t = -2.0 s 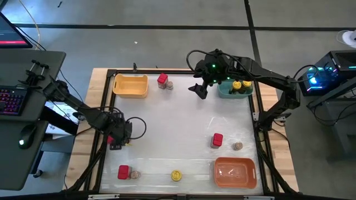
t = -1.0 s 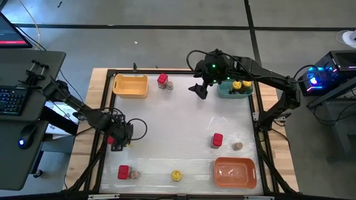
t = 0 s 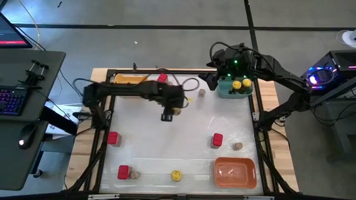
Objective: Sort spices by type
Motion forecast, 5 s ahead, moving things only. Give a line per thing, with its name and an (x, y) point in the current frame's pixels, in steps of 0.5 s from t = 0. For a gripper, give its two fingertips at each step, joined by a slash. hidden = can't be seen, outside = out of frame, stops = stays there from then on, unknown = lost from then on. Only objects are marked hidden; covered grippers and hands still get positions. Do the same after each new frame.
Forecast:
yellow-capped spice bottle: (176, 111) (179, 115) (180, 116) (181, 117) (181, 117) (181, 117) (181, 117) (181, 117) (180, 116) hidden hidden
robot's left gripper: (175, 104)/(174, 111) (178, 110)/(176, 118) (182, 110)/(181, 118) (182, 109)/(180, 120) (172, 105)/(171, 117) (154, 106)/(156, 116) (151, 110)/(155, 118) (154, 107)/(157, 116) (153, 106)/(157, 115) (153, 106)/(155, 117) (142, 93)/(144, 104)
robot's right gripper: (199, 76)/(207, 65) (199, 76)/(207, 65) (199, 76)/(207, 65) (199, 76)/(206, 66) (199, 77)/(206, 65) (183, 98)/(185, 86) (180, 117)/(180, 105) (180, 119)/(181, 107) (180, 120)/(181, 108) (181, 117)/(182, 111) (197, 93)/(201, 86)

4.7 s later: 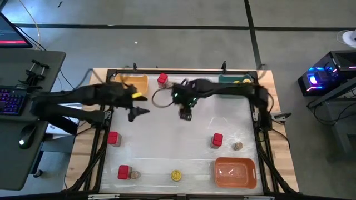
robot's left gripper: (147, 99)/(149, 110) (145, 95)/(147, 107) (148, 96)/(150, 107) (147, 74)/(154, 82) (148, 73)/(155, 82) (149, 74)/(155, 83) (149, 74)/(155, 83) (149, 74)/(155, 83) (150, 77)/(156, 87) (147, 78)/(153, 87) (147, 89)/(152, 97)
robot's right gripper: (183, 111)/(184, 104) (206, 85)/(211, 79) (225, 77)/(231, 72) (226, 82)/(231, 78) (224, 84)/(230, 81) (226, 87)/(228, 81) (229, 88)/(231, 80) (233, 88)/(235, 79) (234, 86)/(237, 77) (212, 82)/(217, 76) (184, 130)/(181, 118)

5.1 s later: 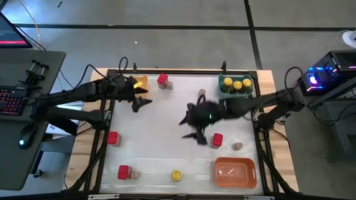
robot's left gripper: (148, 93)/(152, 102) (151, 113)/(150, 124) (150, 118)/(151, 130) (153, 124)/(155, 136) (153, 123)/(155, 136) (153, 123)/(155, 135) (153, 123)/(155, 135) (152, 123)/(154, 135) (152, 123)/(154, 136) (152, 123)/(153, 135) (150, 117)/(152, 129)
robot's right gripper: (182, 138)/(179, 125) (168, 171)/(167, 158) (176, 180)/(169, 168) (179, 179)/(171, 169) (180, 180)/(171, 171) (181, 182)/(172, 174) (178, 179)/(170, 171) (176, 181)/(169, 172) (176, 180)/(169, 172) (176, 181)/(169, 172) (175, 171)/(171, 162)

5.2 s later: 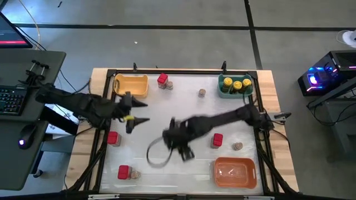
yellow-capped spice bottle: hidden hidden (233, 64) (232, 66) (230, 69) (229, 73) (229, 78) (228, 81) stops
robot's left gripper: (148, 105)/(150, 118) (147, 98)/(149, 110) (159, 71)/(166, 81) (162, 71)/(170, 79) (162, 72)/(169, 80) (162, 73)/(169, 81) (162, 73)/(169, 82) stops
robot's right gripper: (179, 147)/(176, 139) (205, 100)/(207, 92) (230, 69)/(236, 65) (227, 70)/(233, 67) (226, 73)/(232, 70) (225, 75)/(231, 72) (225, 80)/(232, 78) (225, 79)/(231, 79) (224, 80)/(232, 79) (222, 81)/(230, 80) (221, 81)/(229, 81)

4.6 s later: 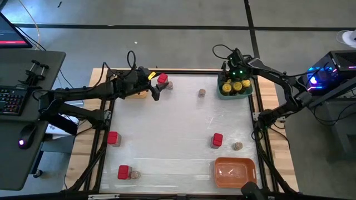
robot's left gripper: (162, 73)/(168, 83) (161, 75)/(168, 84) (161, 75)/(168, 84) (161, 75)/(168, 84) (161, 75)/(168, 84) (161, 75)/(168, 84) (161, 75)/(168, 84) (161, 74)/(167, 83) (150, 62)/(159, 68) (159, 75)/(167, 81) (159, 77)/(168, 81)
robot's right gripper: (222, 81)/(229, 80) (221, 82)/(229, 81) (222, 80)/(229, 79) (222, 81)/(230, 80) (222, 82)/(232, 81) (222, 76)/(234, 74) (219, 61)/(230, 61) (198, 75)/(207, 68) (196, 71)/(204, 63) stops

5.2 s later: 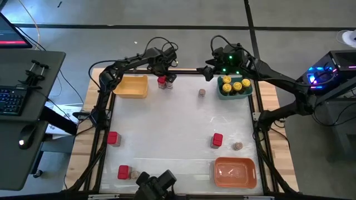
red-lidded spice jar: (162, 82) (150, 74) (139, 67) (127, 80) (124, 84) stops
robot's left gripper: (160, 77)/(167, 81) (162, 72)/(166, 74) (137, 61)/(143, 64) (120, 79)/(126, 79) (121, 81)/(127, 82) (120, 82)/(128, 83) (120, 81)/(128, 83) (127, 77)/(135, 77) (147, 79)/(153, 84) (167, 87)/(171, 93) (154, 65)/(158, 72)
robot's right gripper: (197, 69)/(205, 62) (197, 69)/(205, 62) (197, 69)/(206, 62) (197, 68)/(206, 62) (198, 70)/(207, 63) (198, 70)/(207, 64) (198, 70)/(207, 64) (198, 70)/(207, 64) (197, 76)/(205, 69) (215, 105)/(225, 101) (217, 135)/(232, 131)

